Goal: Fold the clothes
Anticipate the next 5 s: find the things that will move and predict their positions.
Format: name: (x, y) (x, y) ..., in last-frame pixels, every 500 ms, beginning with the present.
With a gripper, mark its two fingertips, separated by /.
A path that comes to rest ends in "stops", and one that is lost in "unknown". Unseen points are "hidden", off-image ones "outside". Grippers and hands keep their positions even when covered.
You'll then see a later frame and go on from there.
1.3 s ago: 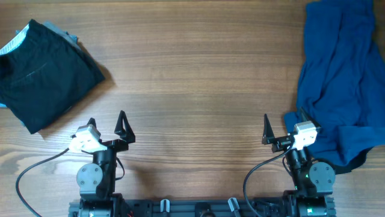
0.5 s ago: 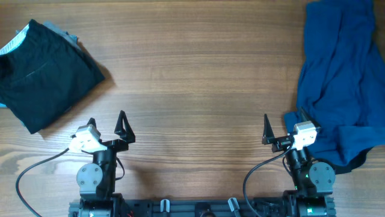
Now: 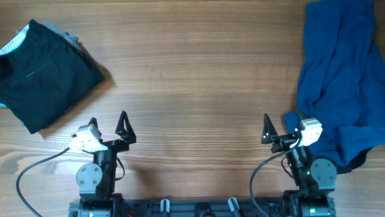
blue polo shirt: (343, 83) (343, 83) (343, 83) (342, 81) (336, 68) (308, 78) (289, 89) (288, 89) (250, 62) (207, 59) (192, 61)
black shirt with small white logo: (348, 136) (348, 136) (348, 136) (346, 135) (340, 133) (324, 140) (313, 145) (313, 145) (295, 128) (286, 115) (309, 113)
robot's left gripper: (95, 118)/(123, 112) (93, 108)/(123, 97) (95, 109)/(124, 98) (95, 110)/(124, 99) (95, 110)/(124, 99) (96, 110)/(125, 99) (117, 107)/(142, 97) (195, 125)/(214, 114) (182, 26)/(182, 26) (109, 35)/(109, 35) (90, 30)/(90, 30)
robot's right gripper: (266, 115)/(296, 110) (271, 104)/(301, 107) (288, 124)/(308, 135) (290, 129)/(291, 129) (288, 85)/(289, 85) (181, 84)/(181, 84) (221, 78)/(251, 75) (258, 81)/(288, 87) (269, 98)/(299, 104) (260, 107)/(287, 112) (330, 88)/(353, 108)

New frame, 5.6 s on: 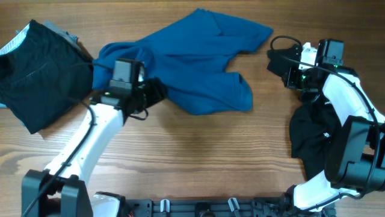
blue polo shirt: (183, 62) (181, 63) (175, 68) (172, 71) (172, 71) (172, 71) (173, 74) (176, 77) (178, 81) (188, 86) (191, 87)
black shirt with small white logo: (315, 113) (315, 114) (326, 117) (346, 118) (357, 121) (357, 130) stops
robot's left gripper: (149, 99)/(167, 89) (200, 110)/(213, 103) (150, 126)/(151, 126) (121, 116)/(121, 116) (121, 116)/(121, 116) (121, 121)/(121, 121) (121, 120)/(121, 120) (121, 120)/(121, 120) (121, 120)/(121, 120) (121, 129)/(132, 118) (121, 138)/(135, 127)
robot's right gripper: (283, 78)/(291, 79) (284, 75)/(286, 75) (361, 75)/(365, 79) (304, 127)/(310, 133) (331, 74)/(339, 81) (254, 50)/(266, 55) (281, 57)/(281, 57) (278, 84)/(294, 90) (277, 74)/(282, 76) (295, 98)/(295, 98) (295, 98)/(295, 98)

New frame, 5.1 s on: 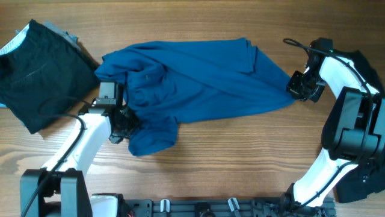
blue polo shirt: (191, 87) (194, 85) (198, 82) (202, 80) (207, 39) (212, 35) (215, 70) (215, 76) (215, 67) stops
robot's left gripper: (123, 134)/(136, 124) (129, 119)/(131, 118) (123, 73)/(123, 73) (53, 31)/(53, 31) outside outside (148, 134)/(148, 134) (121, 96)/(121, 96) (130, 75)/(130, 75) (147, 90)/(163, 83) (170, 108)/(183, 110)
robot's right gripper: (295, 98)/(295, 98) (295, 98)/(295, 98) (310, 89)/(311, 89) outside outside outside (326, 121)/(326, 121) (328, 103)/(329, 103) (323, 83)/(323, 83) (308, 90)/(321, 98) (306, 104)/(310, 107)

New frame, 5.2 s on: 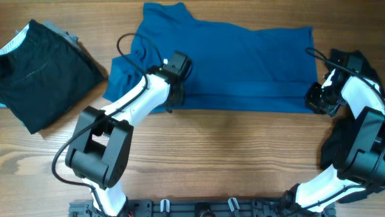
blue polo shirt: (214, 66) (214, 66) (214, 66) (214, 66) (214, 66) (214, 66) (214, 66) (214, 66) (215, 66) (214, 69) (210, 78)
robot's left gripper: (169, 100)/(170, 100) (143, 83)/(168, 79) (143, 99)/(167, 95) (143, 99)/(167, 95) (143, 99)/(167, 95) (143, 100)/(167, 96) (142, 100)/(167, 96) (142, 101)/(167, 97) (121, 85)/(146, 76) (124, 106)/(146, 96) (119, 144)/(143, 133)
robot's right gripper: (306, 104)/(310, 107) (306, 104)/(311, 107) (314, 84)/(324, 91) (310, 87)/(311, 87) (311, 85)/(314, 89) (314, 62)/(320, 67) (264, 89)/(269, 90) (280, 72)/(292, 74) (295, 86)/(309, 91) (290, 108)/(305, 114) (298, 127)/(314, 135)

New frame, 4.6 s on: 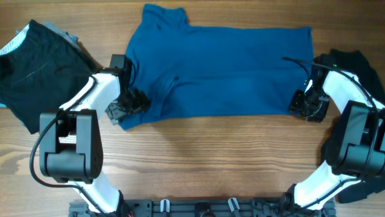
blue polo shirt: (214, 70) (209, 80) (210, 85) (212, 88) (215, 91) stops
robot's left gripper: (123, 120)/(145, 110) (117, 139)/(142, 128) (116, 134)/(141, 123) (114, 110)/(140, 100) (129, 30)/(153, 23) (146, 44)/(160, 41) (150, 48)/(152, 47) (150, 63)/(153, 62) (149, 46)/(155, 44) (144, 45)/(152, 43) (149, 47)/(149, 47)
robot's right gripper: (292, 113)/(307, 119) (298, 116)/(313, 124) (304, 98)/(307, 99) (307, 104)/(320, 111) (295, 85)/(311, 94) (295, 85)/(311, 95) (301, 49)/(318, 57) (307, 45)/(324, 53) (313, 54)/(314, 54) (312, 59)/(312, 59) (311, 61)/(312, 62)

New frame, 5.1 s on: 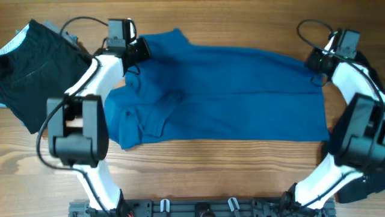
blue polo shirt: (213, 93) (209, 112) (209, 114) (210, 115) (211, 115) (211, 115) (211, 115) (211, 115) (206, 116) stops
robot's left gripper: (146, 49)/(146, 49) (128, 86)/(129, 86) (130, 123)/(141, 118) (157, 80)/(172, 76) (173, 93)/(173, 93) (183, 120)/(183, 120) (196, 109)/(209, 108) (124, 107)/(140, 97) (125, 119)/(127, 118) (110, 123)/(119, 116) (110, 123)/(120, 115)
robot's right gripper: (314, 60)/(315, 61) (330, 91)/(331, 91) (331, 107)/(340, 113) (302, 91)/(313, 98) (303, 92)/(314, 99) (303, 93)/(315, 100) (303, 93)/(315, 100) (303, 93)/(315, 100) (309, 103)/(327, 112) (310, 103)/(329, 112) (308, 107)/(313, 110)

